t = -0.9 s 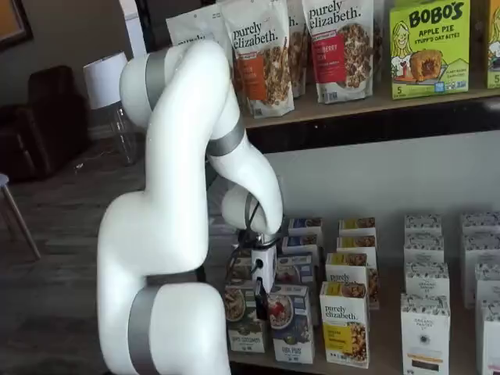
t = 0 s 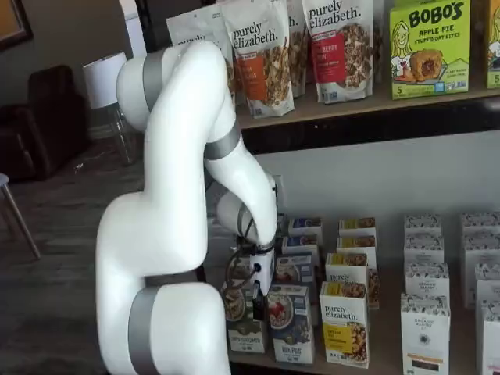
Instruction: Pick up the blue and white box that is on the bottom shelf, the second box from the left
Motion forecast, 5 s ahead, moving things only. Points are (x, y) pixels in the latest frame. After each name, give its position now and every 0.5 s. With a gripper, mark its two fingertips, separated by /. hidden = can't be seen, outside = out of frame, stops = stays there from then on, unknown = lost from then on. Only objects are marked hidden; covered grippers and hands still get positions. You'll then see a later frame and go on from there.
gripper: (260, 316)/(267, 290) (262, 317)/(269, 290) (264, 314)/(271, 287) (268, 312)/(274, 285) (274, 308)/(280, 281) (278, 306)/(284, 280) (279, 305)/(285, 279) (282, 304)/(287, 278) (284, 307)/(289, 282) (284, 311)/(289, 287) (284, 314)/(289, 289)

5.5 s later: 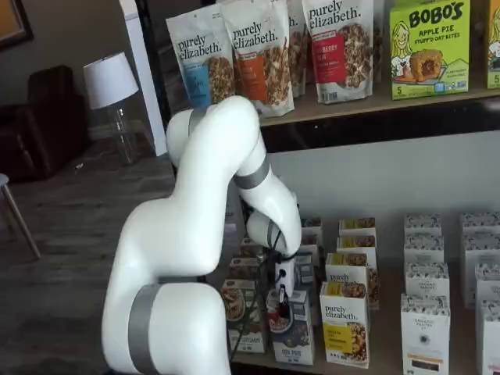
blue and white Flax Plus box: (291, 327) (291, 327) (291, 327) (289, 328) (287, 330) (282, 334) (273, 336) (265, 325) (258, 311) (253, 297) (251, 289)
gripper: (285, 313)/(289, 293) (286, 314)/(290, 294) (285, 313)/(289, 295) (285, 312)/(288, 297) (282, 313)/(285, 298) (278, 317)/(281, 302) (269, 316)/(273, 301) (260, 308)/(264, 293) (253, 293)/(258, 277) (246, 274)/(251, 259) (243, 262)/(249, 247)

